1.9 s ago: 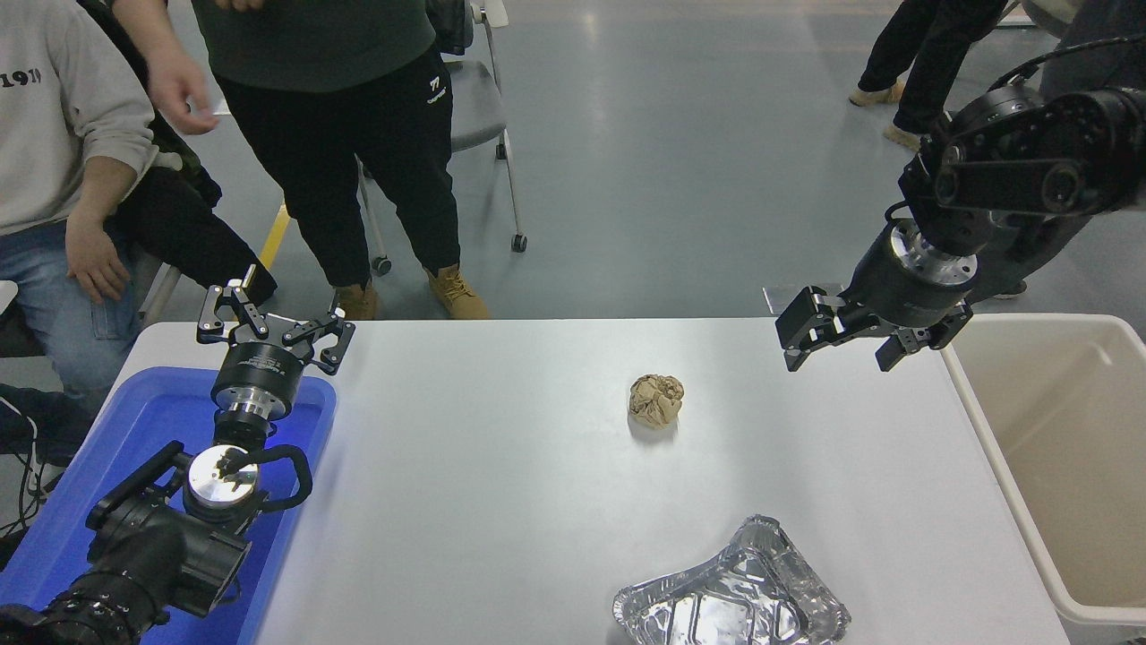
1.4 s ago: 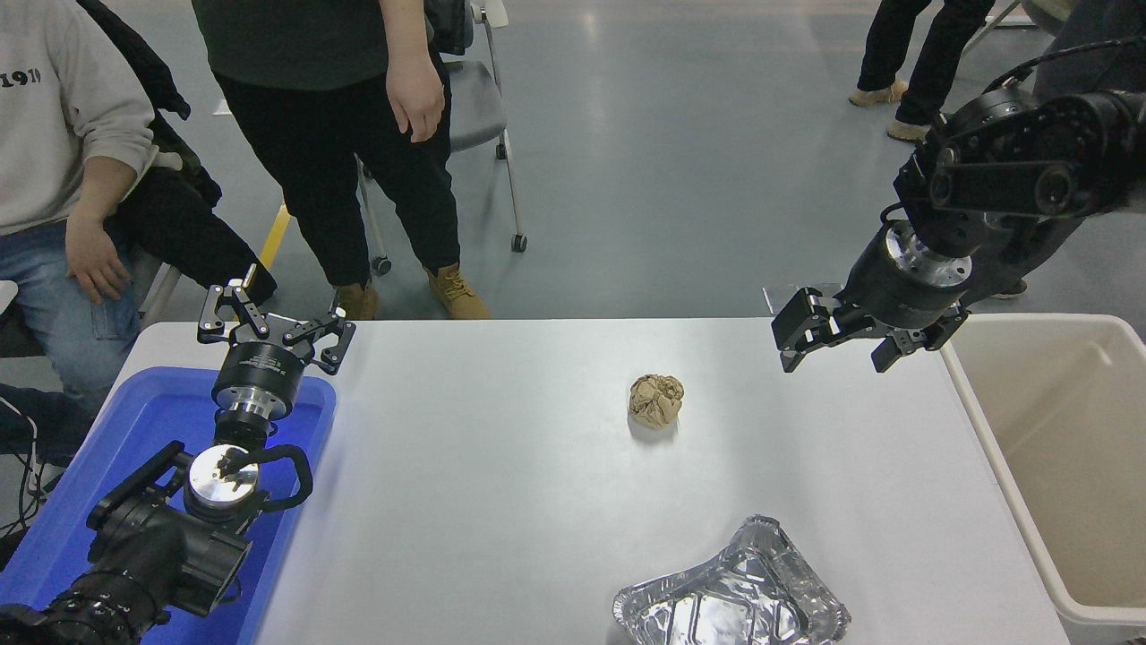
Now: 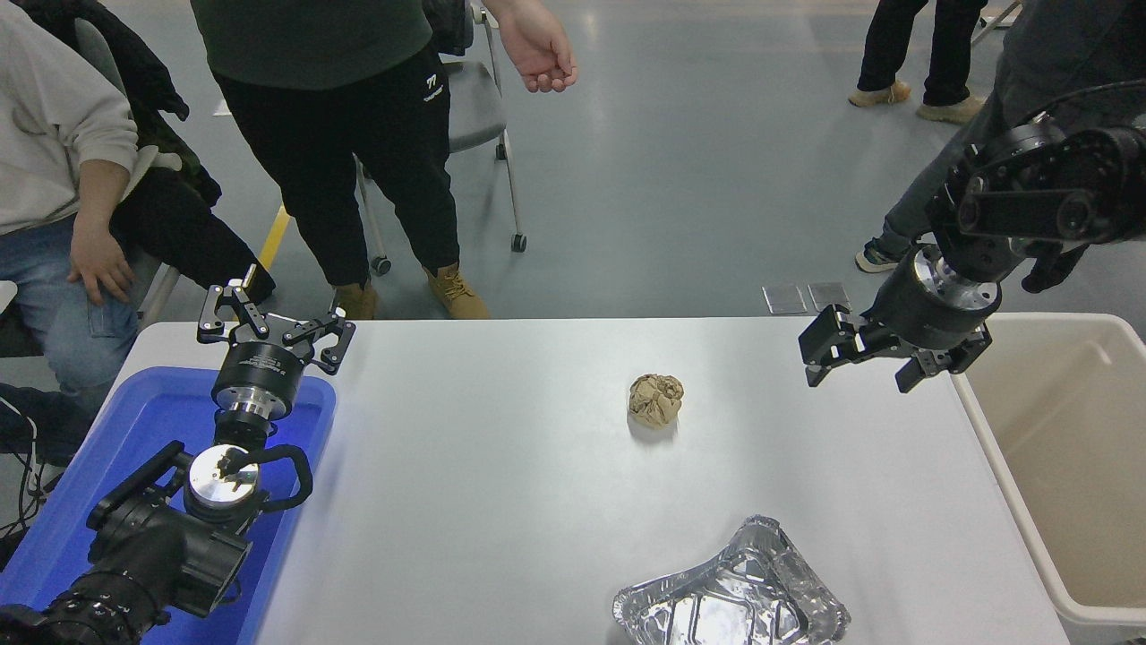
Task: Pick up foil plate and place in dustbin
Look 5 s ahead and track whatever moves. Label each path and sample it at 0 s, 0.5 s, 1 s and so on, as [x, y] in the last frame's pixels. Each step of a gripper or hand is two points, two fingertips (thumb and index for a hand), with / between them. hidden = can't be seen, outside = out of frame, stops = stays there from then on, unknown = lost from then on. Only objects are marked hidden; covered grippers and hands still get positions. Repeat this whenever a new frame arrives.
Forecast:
silver foil plate: [731, 602] [731, 602] [731, 602] [731, 602] [731, 602] [732, 600] [741, 585] [750, 547] [772, 480] [782, 390] [774, 326]
right hand of person in green: [568, 64]/[571, 82] [474, 125]/[493, 134] [411, 81]/[429, 95] [426, 14]/[430, 25] [424, 2]/[420, 13] [423, 2]/[418, 14] [423, 2]/[421, 13] [410, 2]/[423, 15] stops
hand of person in grey trousers: outside outside outside [1092, 159]/[1106, 171] [1078, 148]/[1093, 159] [1087, 112]/[1102, 122] [1069, 72]/[1082, 79] [1077, 64]/[1090, 73] [1074, 64]/[1085, 71] [1071, 63]/[1082, 70] outside
robot's right gripper: [796, 408]/[878, 414] [798, 481]/[873, 464] [760, 550]/[828, 525] [757, 581]/[821, 561] [763, 607]/[816, 594] [784, 612]/[791, 609] [792, 603]/[792, 603] [801, 560]/[801, 560] [833, 489]/[833, 489] [849, 392]/[849, 392] [840, 328]/[840, 328]

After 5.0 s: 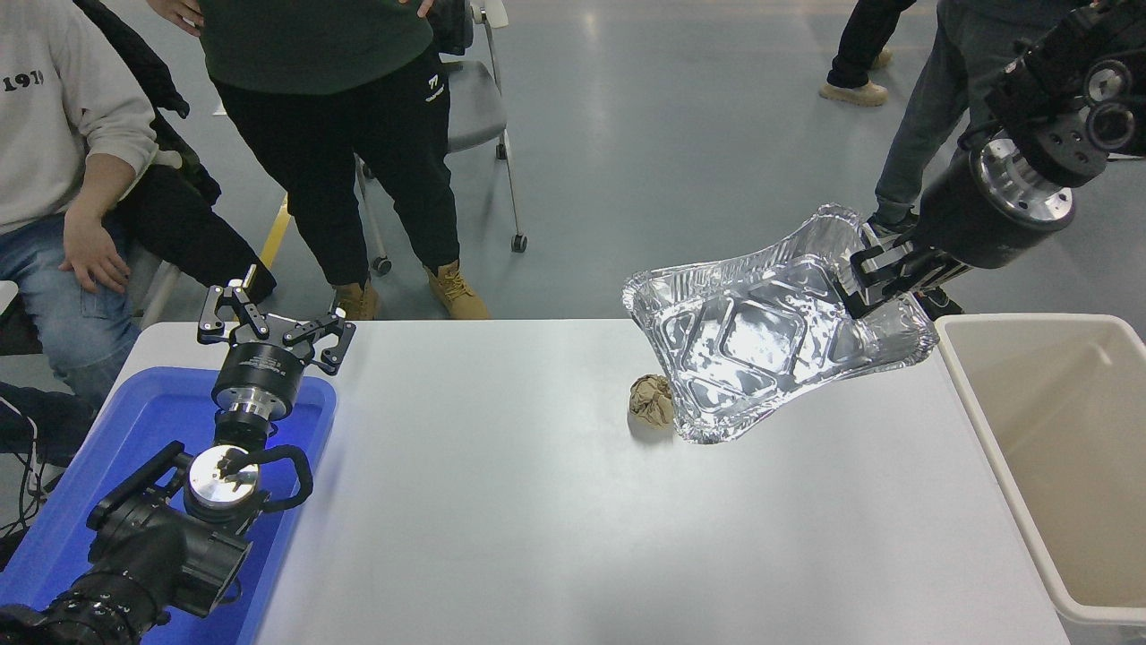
silver foil plate: [774, 324] [830, 269] [920, 267] [1014, 317] [1091, 347] [1133, 384] [1125, 429] [1101, 483] hidden hidden hidden
hand of person in grey trousers: outside outside [1068, 58]/[1079, 67] [1067, 59]/[1078, 66] [1056, 65]/[1069, 73] [1070, 88]/[1084, 97] [1084, 112]/[1098, 122] [1084, 121]/[1098, 131] [1040, 74]/[1053, 84] [976, 20]/[988, 29] outside
robot's right gripper: [840, 327]/[840, 327] [889, 286]/[889, 286] [993, 300]/[993, 300] [1083, 379]/[1083, 379] outside outside outside outside outside [1113, 427]/outside [1005, 270]/[1081, 309]

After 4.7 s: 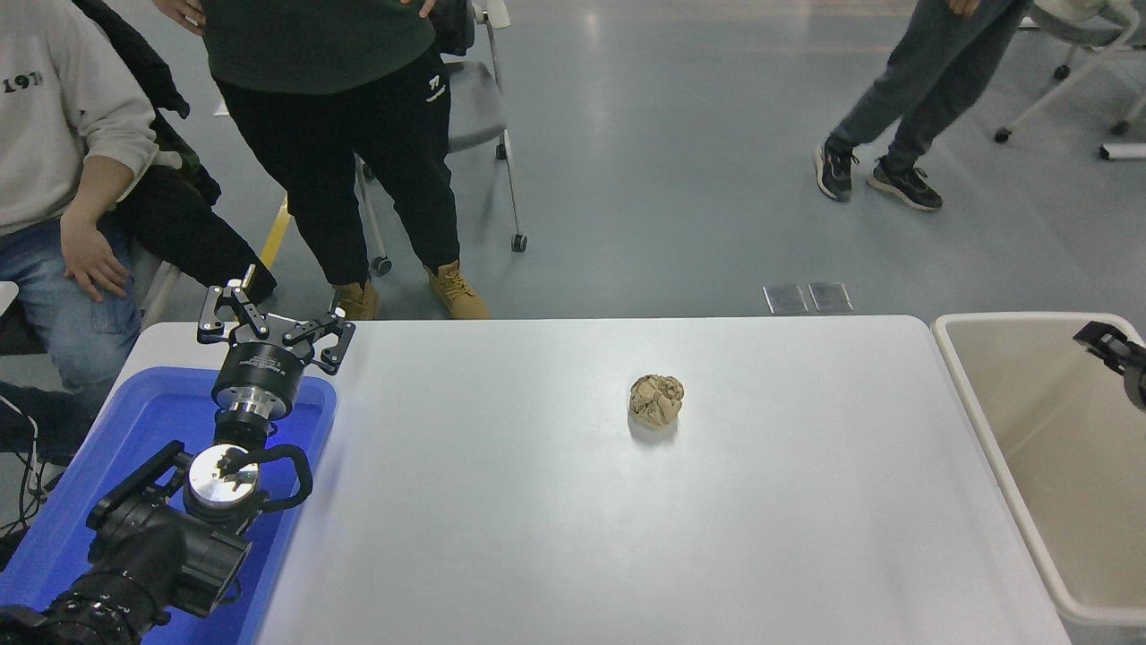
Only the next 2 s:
robot's right gripper: [1083, 340]/outside [939, 248]/[1020, 275] [831, 296]/[918, 300] [800, 338]/[891, 329] [796, 362]/[886, 354]

